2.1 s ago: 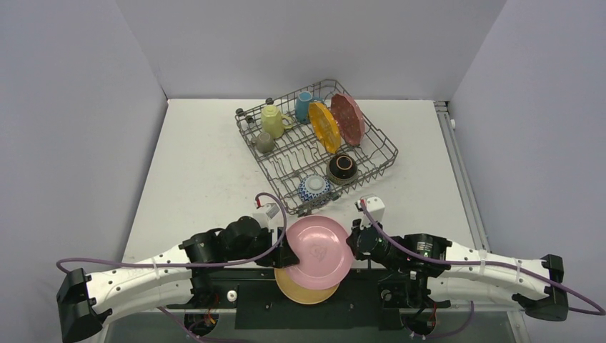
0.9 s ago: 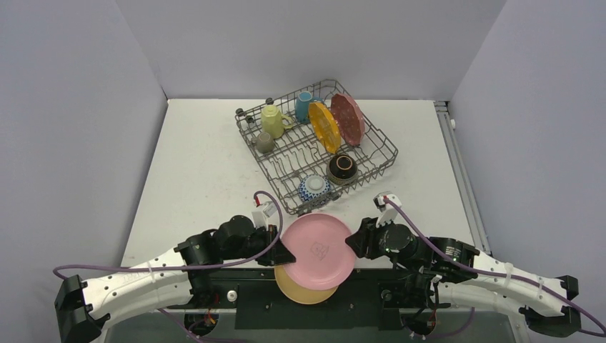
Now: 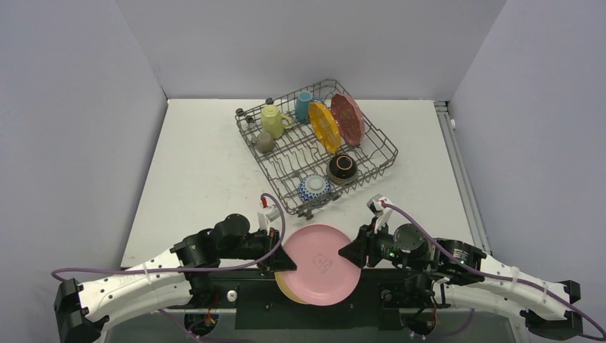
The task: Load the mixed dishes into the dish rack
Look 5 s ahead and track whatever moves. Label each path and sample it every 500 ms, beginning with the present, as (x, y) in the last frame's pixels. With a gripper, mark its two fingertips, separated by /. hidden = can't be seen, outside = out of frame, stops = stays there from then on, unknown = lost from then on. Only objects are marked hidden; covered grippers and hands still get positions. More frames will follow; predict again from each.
light pink plate: (320, 264) (320, 264) (328, 255) (336, 219) (330, 174) (313, 151) hidden hidden (307, 135) stops
left gripper: (297, 268)/(293, 268) (297, 266)/(291, 266) (297, 260)/(288, 260) (285, 245)/(273, 243) (268, 237)/(246, 222) (261, 237)/(239, 220) (259, 238)/(237, 221) (258, 237)/(236, 220) (256, 235)/(234, 219) stops
right gripper: (338, 252)/(350, 258) (337, 254)/(345, 257) (345, 246)/(351, 249) (355, 214)/(360, 219) (350, 170)/(355, 176) (328, 150)/(332, 152) (310, 135)/(315, 135) (306, 130)/(311, 129) stops

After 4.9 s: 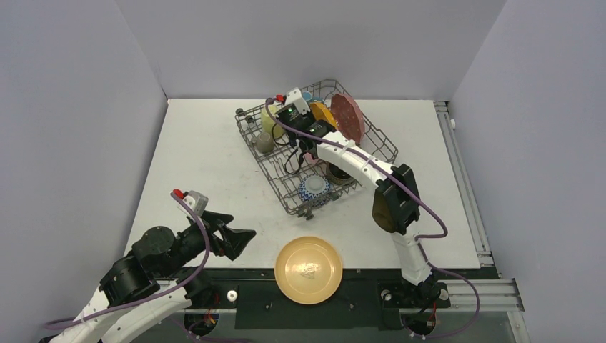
left gripper: (257, 231)/(234, 216) (257, 231)/(234, 216) (257, 230)/(234, 216) (256, 230)/(234, 216) (256, 229)/(233, 215) (262, 229)/(239, 214) (275, 233)/(259, 223) (281, 247)/(271, 245) (286, 256)/(275, 254) (290, 265)/(280, 264) (288, 270)/(282, 270)
right gripper: (303, 131)/(308, 130) (302, 133)/(307, 132) (300, 134)/(306, 132) (298, 136)/(310, 131) (297, 133)/(316, 122) (304, 135)/(326, 120) (324, 151)/(347, 146) (336, 175)/(353, 176) (340, 188)/(355, 188) (343, 201)/(357, 200) (343, 206)/(356, 205)

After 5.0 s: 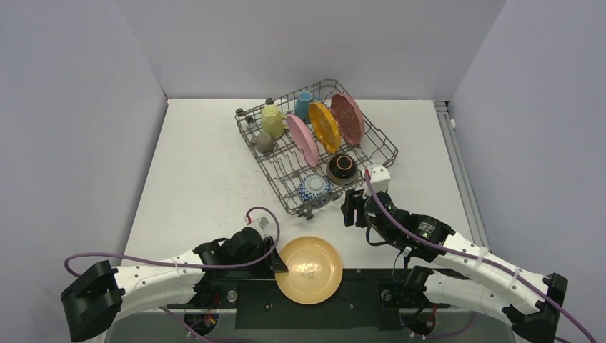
pale orange plate: (309, 270) (310, 268) (310, 264) (310, 253) (310, 249) (310, 246) (310, 246) (313, 236) (320, 213) (316, 179) (305, 157)
left gripper: (288, 270)/(282, 270) (285, 271)/(282, 271) (285, 267)/(282, 267) (285, 258)/(281, 259) (286, 253)/(282, 254) (284, 251)/(281, 252) (286, 251)/(282, 252) (290, 247)/(280, 246) (285, 240)/(267, 233) (274, 241)/(250, 226) (270, 243)/(249, 226)
right gripper: (343, 206)/(356, 205) (342, 208)/(355, 207) (340, 216)/(355, 218) (335, 232)/(348, 236) (329, 244)/(343, 246) (330, 247)/(340, 249) (331, 243)/(338, 246) (335, 233)/(341, 236) (342, 210)/(348, 214) (338, 177)/(343, 181) (319, 159)/(324, 160)

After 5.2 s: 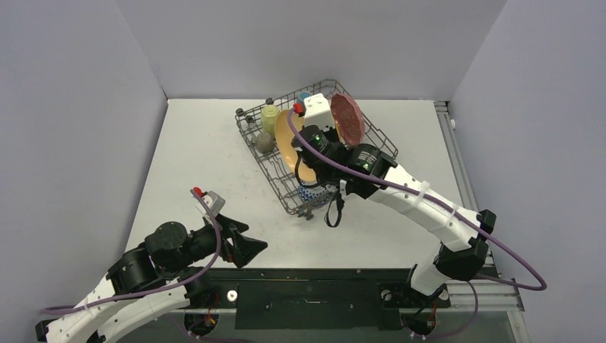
pale orange plate: (300, 147) hidden hidden (282, 146) (282, 147) hidden hidden (281, 151) hidden hidden hidden
left gripper: (268, 244)/(249, 226) (264, 242)/(246, 223) (263, 238)/(244, 221) (262, 234)/(243, 218) (262, 230)/(243, 215) (262, 227)/(243, 213) stops
right gripper: (311, 150)/(315, 151) (289, 144)/(294, 144) (278, 143)/(283, 142) (276, 143)/(280, 141) (277, 142)/(281, 140) (278, 142)/(283, 140) (278, 142)/(283, 140) (278, 145)/(282, 143) (276, 147)/(284, 143) (274, 148)/(286, 140) (273, 142)/(291, 132)

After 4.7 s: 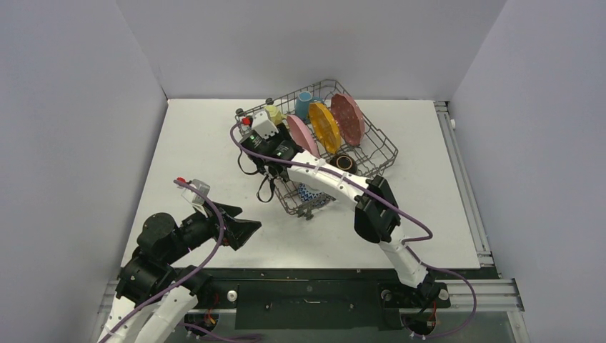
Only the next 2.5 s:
left gripper: (261, 223)/(242, 209) (261, 222)/(242, 209) (261, 220)/(241, 208) (259, 217)/(238, 206) (258, 213)/(235, 204) (255, 211)/(233, 203)
right gripper: (273, 146)/(289, 138) (276, 139)/(296, 127) (297, 142)/(318, 132) (323, 157)/(344, 153) (352, 182)/(369, 182) (357, 197)/(378, 198)

